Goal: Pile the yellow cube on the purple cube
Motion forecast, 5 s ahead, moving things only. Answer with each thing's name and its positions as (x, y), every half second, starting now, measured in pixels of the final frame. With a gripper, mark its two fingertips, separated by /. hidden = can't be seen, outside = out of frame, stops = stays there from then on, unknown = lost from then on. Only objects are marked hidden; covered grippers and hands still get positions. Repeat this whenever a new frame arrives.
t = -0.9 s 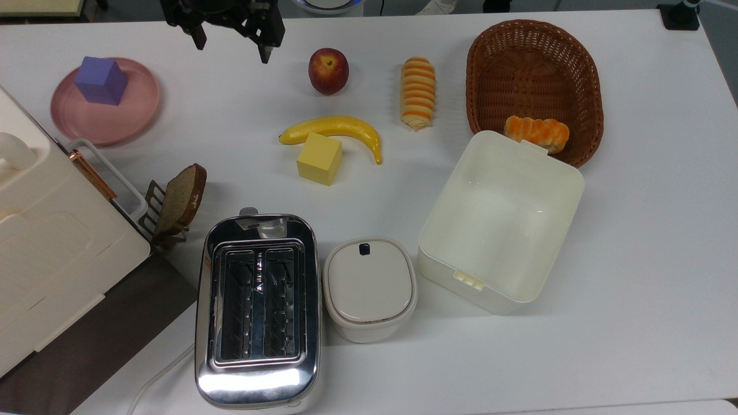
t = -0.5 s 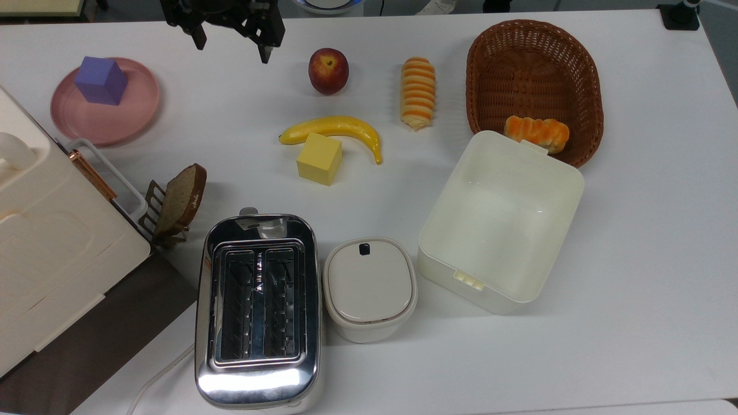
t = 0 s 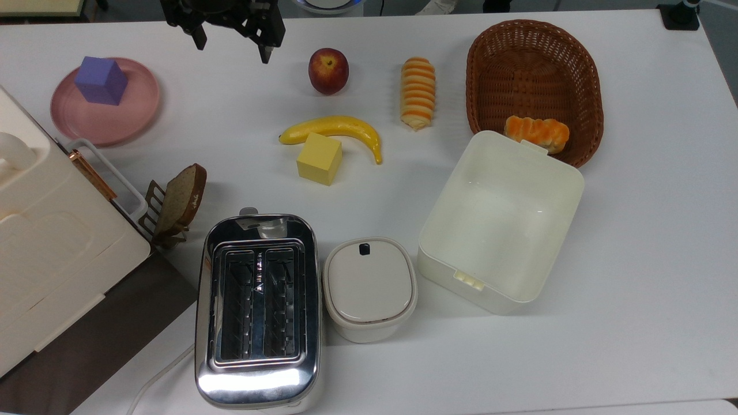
yellow cube: (319, 159) (319, 159) (319, 159) (319, 159) (319, 159) (317, 160) (304, 153) (213, 113) (118, 67) (72, 48) (69, 54)
gripper: (204, 45)/(263, 57) (219, 54)/(277, 66) (251, 86)/(304, 106) (282, 122)/(332, 140) (294, 143)/(341, 158) (302, 148)/(338, 159) (296, 146)/(324, 156) (203, 100)/(235, 109) (105, 60)/(136, 67) (62, 40)/(93, 46) (58, 47)/(88, 53)

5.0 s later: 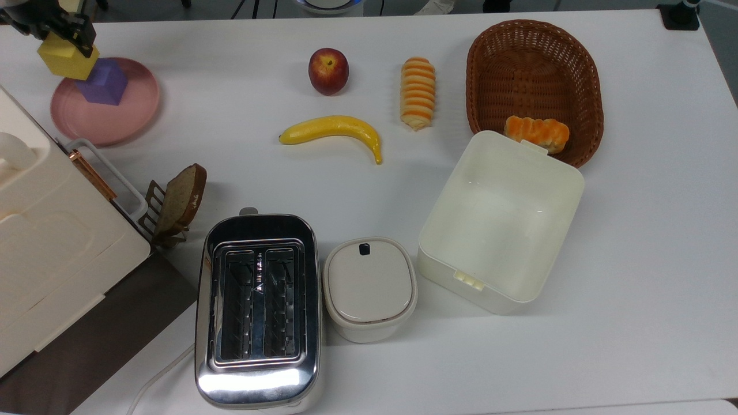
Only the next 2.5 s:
yellow cube: (69, 54) (77, 59) (83, 62) stops
gripper: (58, 47)/(88, 53) (66, 53)/(95, 58) (65, 55)/(111, 62) (45, 46)/(95, 56) (96, 46)/(149, 57) (211, 73)/(269, 85)

